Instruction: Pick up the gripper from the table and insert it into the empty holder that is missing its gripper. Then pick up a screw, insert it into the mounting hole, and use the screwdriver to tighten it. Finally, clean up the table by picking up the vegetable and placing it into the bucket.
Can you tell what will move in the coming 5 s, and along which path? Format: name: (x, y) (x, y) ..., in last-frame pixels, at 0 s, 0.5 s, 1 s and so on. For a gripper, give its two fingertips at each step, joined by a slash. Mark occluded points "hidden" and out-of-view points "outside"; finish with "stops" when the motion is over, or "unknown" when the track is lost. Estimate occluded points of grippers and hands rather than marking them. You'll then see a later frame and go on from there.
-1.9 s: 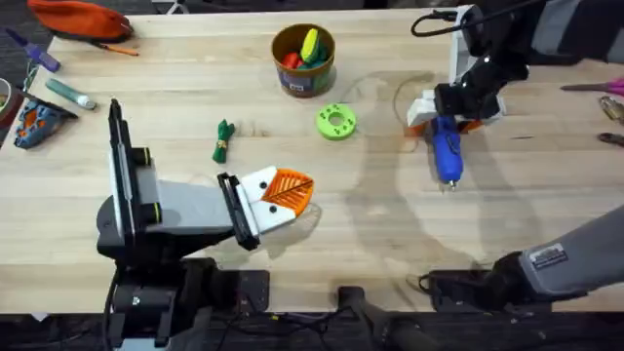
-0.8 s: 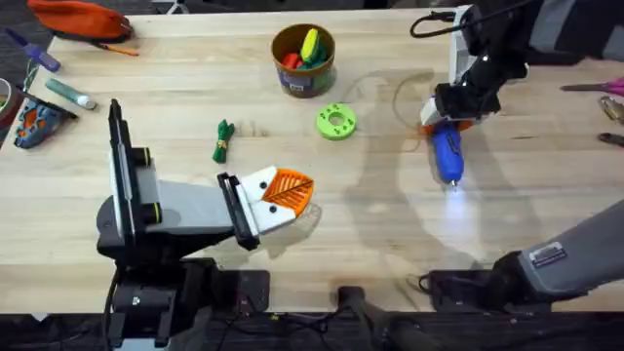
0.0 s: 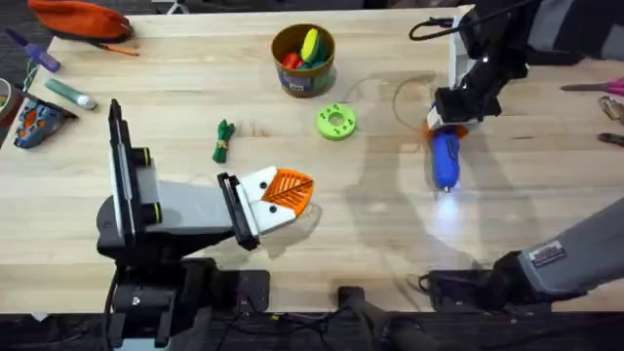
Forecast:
blue electric screwdriver: (446, 141) (463, 84) (455, 30) (437, 13) (400, 33) (382, 44) (405, 31) (389, 12) (359, 18) (336, 43) (312, 58)
robot's right gripper: (441, 134)/(441, 134) (459, 64)/(459, 64) outside outside outside (361, 23)/(361, 23) (394, 29)/(394, 29) outside outside outside (286, 34)/(286, 34)

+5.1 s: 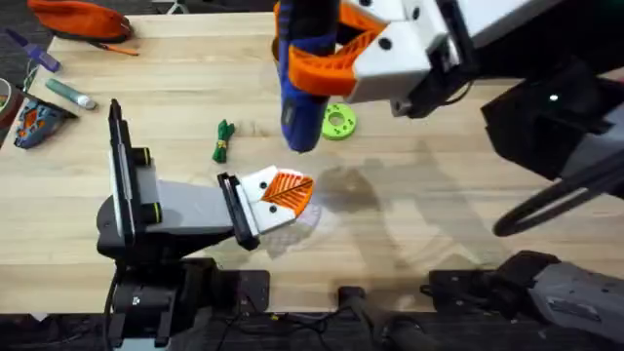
blue electric screwdriver: (307, 59) (286, 70) (279, 77) (277, 87) (270, 91) (248, 88) (224, 86) (221, 96) stops
robot's right gripper: (279, 38)/(279, 38) (256, 68)/(256, 68) (249, 90)/(249, 90) (252, 108)/(252, 108) (244, 122)/(244, 122) (214, 104)/(214, 104) (197, 100)/(197, 100) (203, 119)/(203, 119) (204, 120)/(204, 120) (202, 117)/(202, 117) (201, 114)/(201, 114)

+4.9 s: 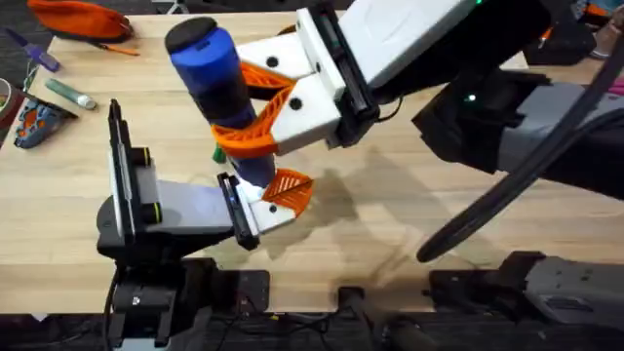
blue electric screwdriver: (221, 98) (220, 98) (219, 99) (219, 100) (217, 100) (216, 99) (201, 70) (185, 41) (257, 63) (355, 51) (425, 71)
robot's right gripper: (202, 115)/(202, 115) (200, 115)/(200, 115) (199, 115)/(199, 115) (200, 117)/(200, 117) (200, 115)/(200, 115) (198, 115)/(198, 115) (197, 118)/(197, 118) (132, 19)/(132, 19) (225, 28)/(225, 28) (331, 24)/(331, 24) (406, 73)/(406, 73)

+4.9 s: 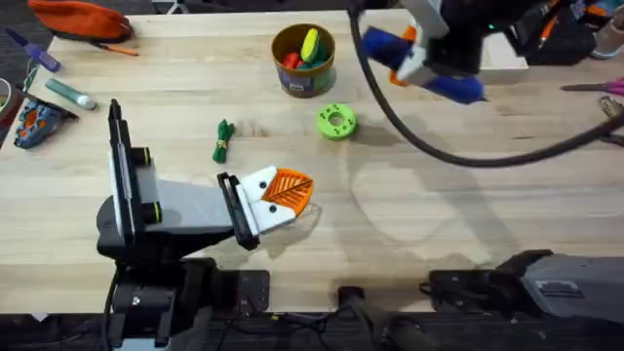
blue electric screwdriver: (424, 66) (430, 90) (432, 111) (426, 120) stops
robot's left gripper: (314, 183)/(314, 183) (314, 183)/(314, 183) (314, 182)/(314, 182) (314, 182)/(314, 182) (314, 182)/(314, 182) (314, 182)/(314, 182) (314, 182)/(314, 182) (314, 182)/(314, 182) (314, 182)/(314, 182) (314, 182)/(314, 182) (302, 158)/(327, 209)
robot's right gripper: (398, 65)/(398, 65) (411, 95)/(411, 95) (409, 113)/(409, 113) (405, 121)/(405, 121) (406, 136)/(404, 103) (406, 112)/(412, 71) (420, 49)/outside (503, 2)/outside (552, 106)/outside (525, 117)/(613, 86) (509, 125)/(590, 97)

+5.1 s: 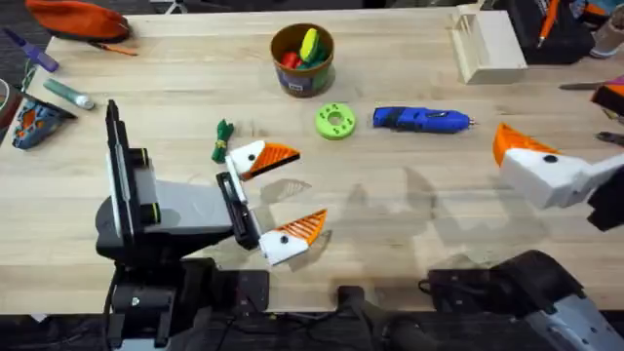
green toy vegetable bundle: (223, 141) (223, 141) (223, 141) (223, 141) (223, 141) (223, 141) (223, 141) (216, 128) (205, 105) (193, 83) (224, 46)
robot's left gripper: (302, 158)/(327, 209) (284, 139)/(319, 183) (222, 113)/(278, 141) (212, 106)/(263, 116) (169, 120)/(224, 123) (189, 133)/(234, 134) (199, 144)/(239, 145) (206, 145)/(234, 146) (220, 144)/(220, 144) (203, 99)/(203, 99) (195, 16)/(195, 16)
robot's right gripper: (509, 125)/(590, 97) (509, 125)/(590, 97) (508, 128)/(588, 100) (505, 131)/(583, 103) (504, 132)/(583, 104) stops

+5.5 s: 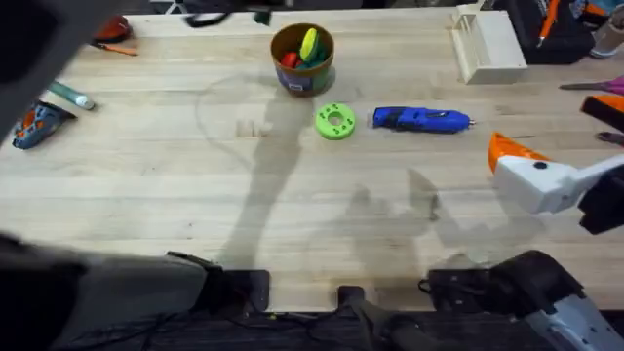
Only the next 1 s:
green toy vegetable bundle: (266, 7) (279, 27) (293, 47)
robot's left gripper: outside (297, 32)/(297, 32) (277, 34)/(317, 35)

